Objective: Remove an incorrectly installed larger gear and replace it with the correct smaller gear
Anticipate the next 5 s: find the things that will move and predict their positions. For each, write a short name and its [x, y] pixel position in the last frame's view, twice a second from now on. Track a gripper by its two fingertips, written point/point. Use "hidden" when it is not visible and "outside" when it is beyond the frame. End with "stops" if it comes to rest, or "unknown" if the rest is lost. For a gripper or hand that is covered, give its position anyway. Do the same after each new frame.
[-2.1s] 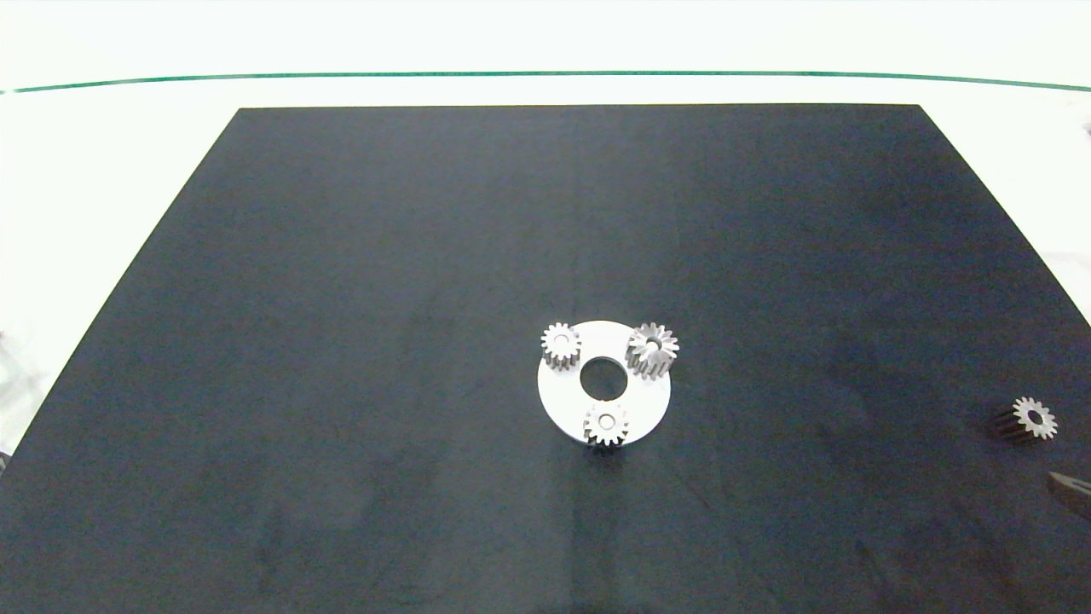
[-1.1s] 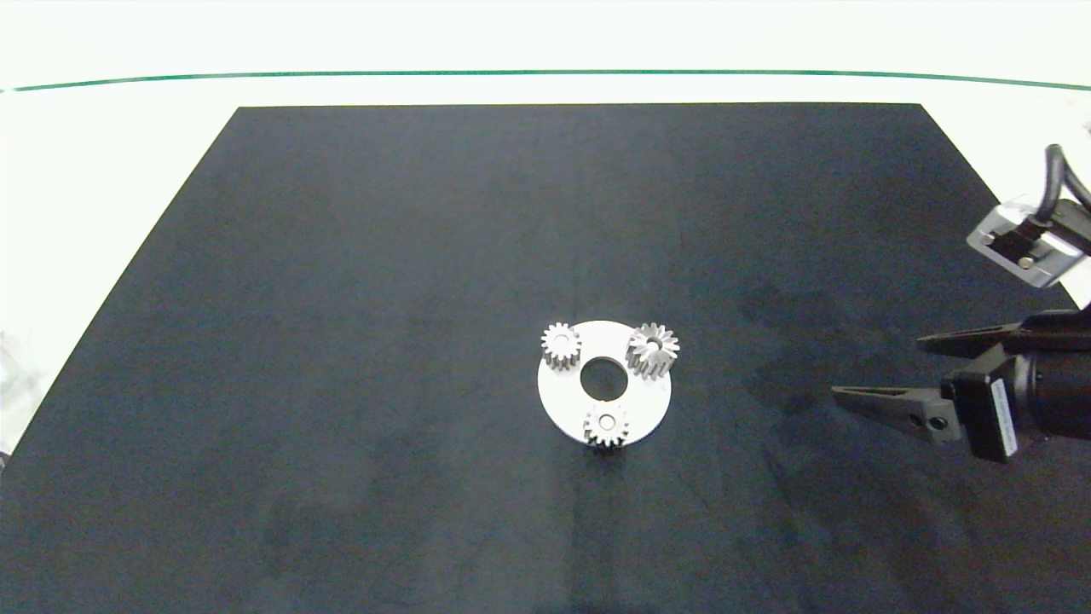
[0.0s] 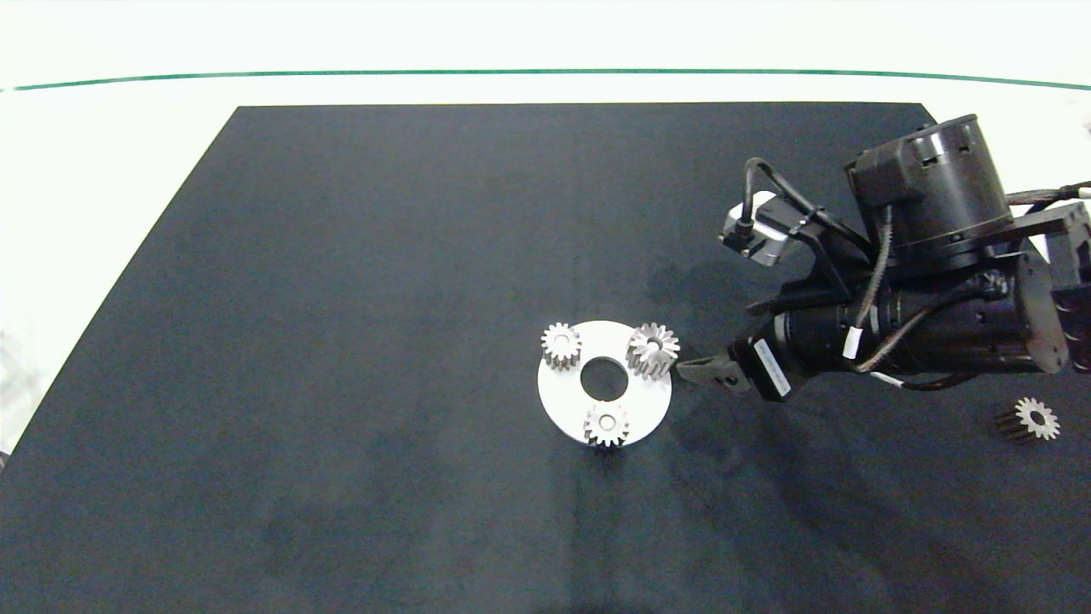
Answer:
robot's right gripper: [687, 361]/[754, 305] [643, 365]/[707, 309] [635, 369]/[698, 314] [627, 369]/[689, 316] [629, 364]/[681, 320] [627, 366]/[670, 328] [633, 362]/[667, 333] [640, 358]/[664, 337] [644, 360]/[663, 342] [644, 357]/[664, 340] [647, 347]/[667, 330]

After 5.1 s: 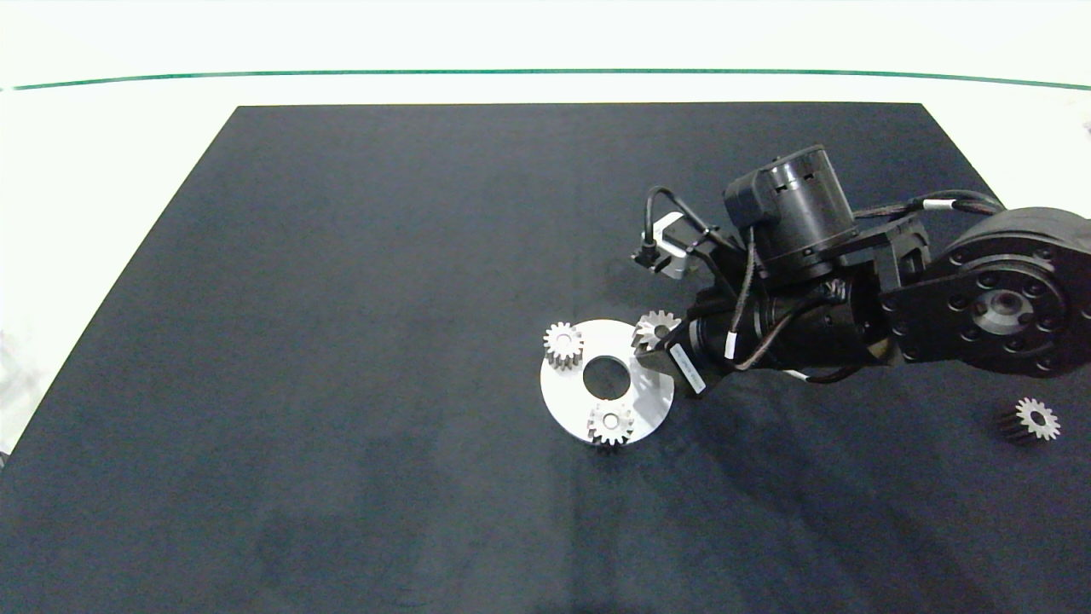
larger metal gear: [656, 336] [697, 310] [733, 305] [734, 315] stops
robot's right gripper: [648, 344]/[669, 327] [690, 315]/[712, 300] [731, 304]/[753, 292] [699, 331]/[767, 295] [706, 342]/[774, 304] [795, 360]/[878, 318] [932, 396]/[1045, 369] [1020, 389]/outside [1043, 395]/outside [1036, 389]/outside [1016, 404]/outside

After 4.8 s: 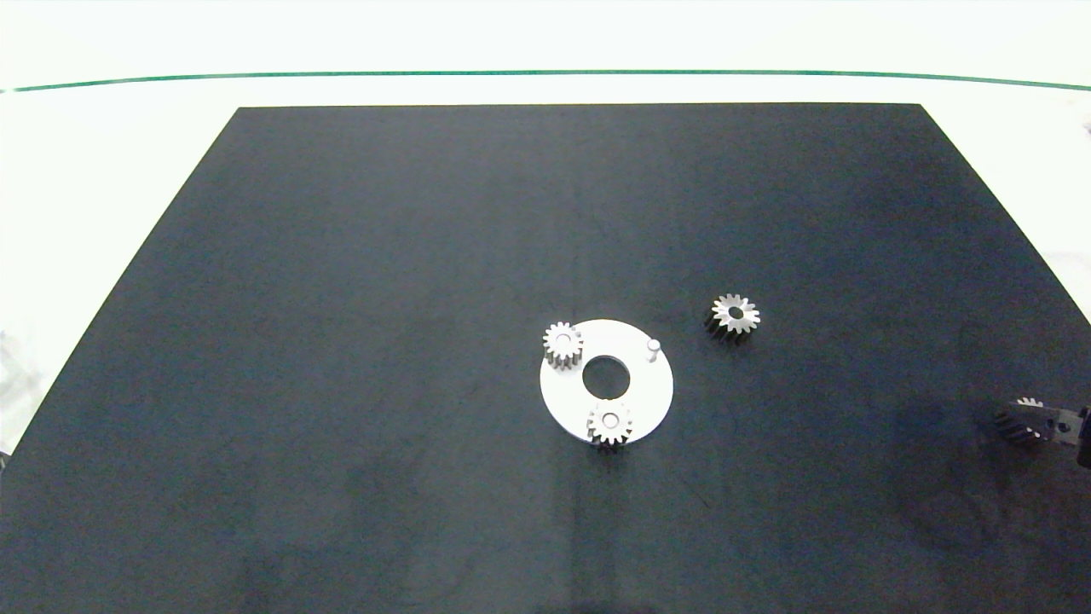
smaller metal gear: [1026, 420] [1026, 420] [1026, 420] [1026, 420] [1026, 420] [1026, 420] [1031, 421] [1031, 421] [1028, 423] [1010, 418] [1004, 416]
robot's right gripper: [1021, 403]/outside [1009, 398]/outside [987, 405]/[1078, 427] [993, 404]/[1073, 426] [1003, 408]/[1069, 426] [1010, 412]/[1062, 426] [1017, 412]/[1054, 422] [1022, 416]/[1046, 423] [1023, 417]/[1040, 422] [1008, 390]/[1026, 393] [979, 387]/[1064, 395]

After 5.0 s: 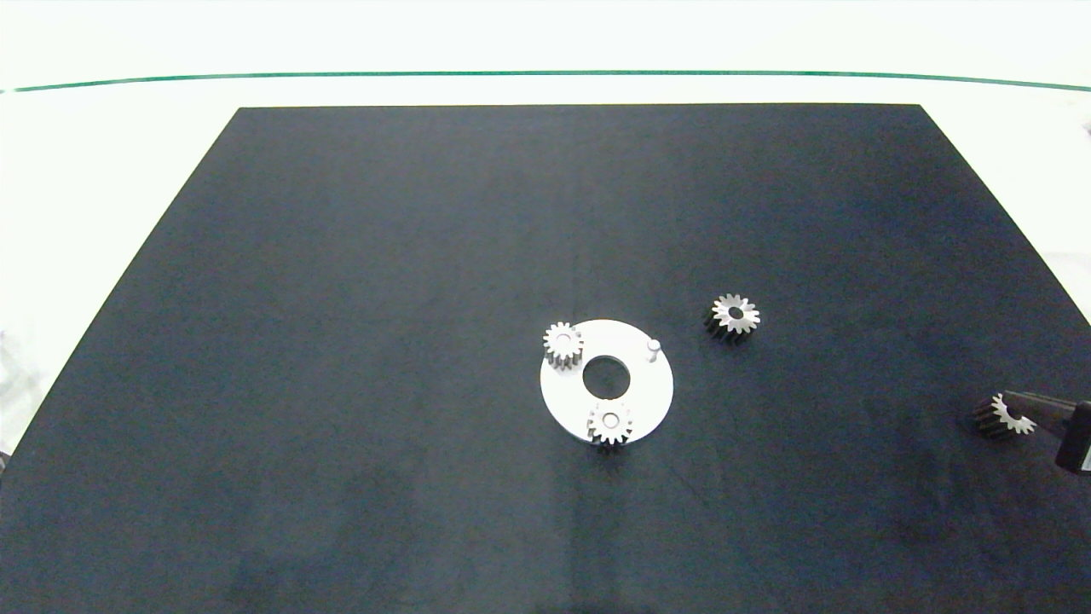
robot's right gripper: [979, 387]/[1064, 395] [981, 390]/[1073, 400] [984, 397]/[1077, 412] [974, 400]/[1062, 415] [975, 404]/[1052, 417] [982, 404]/[1046, 414] [989, 407]/[1039, 415] [996, 408]/[1033, 414] [1003, 410]/[1026, 413] [1006, 416]/[1021, 418] [1013, 400]/[1028, 402]

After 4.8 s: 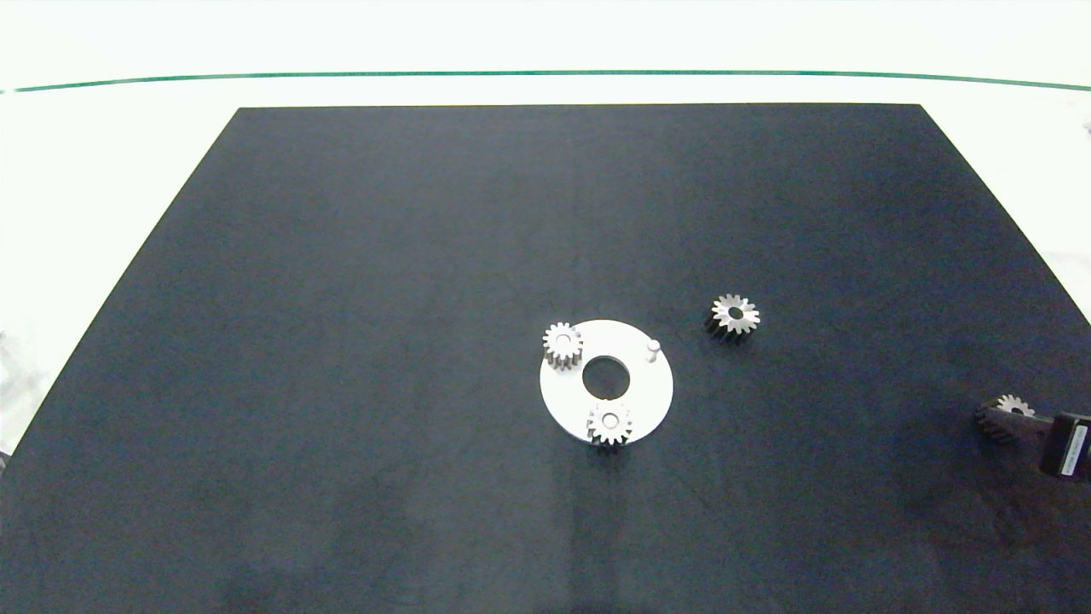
robot's right gripper: [1008, 412]/[1023, 415] [1018, 393]/[1033, 395] [1033, 379]/[1049, 379] [991, 382]/[1087, 387] [979, 405]/[1072, 415] [983, 395]/[1078, 405] [970, 400]/[1066, 408] [958, 406]/[1052, 413] [962, 409]/[1041, 415] [972, 412]/[1037, 417] [982, 412]/[1035, 418]

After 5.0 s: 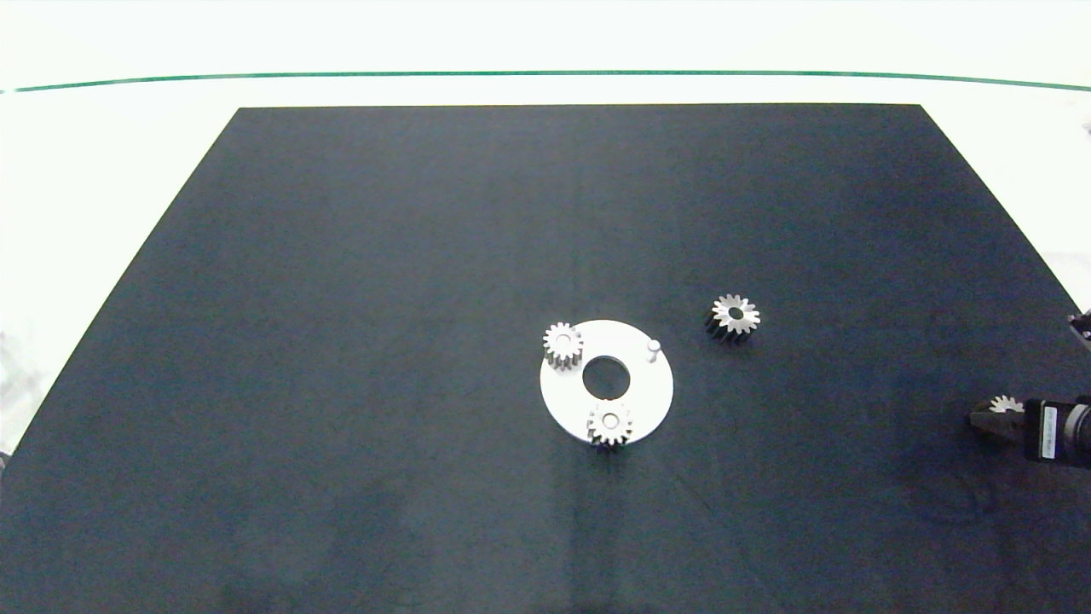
smaller metal gear: [1001, 418] [1005, 418] [1006, 418] [1007, 418] [1005, 408] [974, 391] [921, 365] [855, 346] [782, 342] [733, 341] [685, 340]
robot's right gripper: [982, 412]/[1035, 418] [989, 413]/[1025, 417] [997, 414]/[1018, 417] [1000, 414]/[1016, 416] [1003, 409]/[1019, 411] [968, 383]/[984, 384] [916, 362]/[930, 359] [847, 349]/[860, 343] [766, 341]/[778, 334] [710, 335]/[722, 328] [670, 337]/[681, 330]

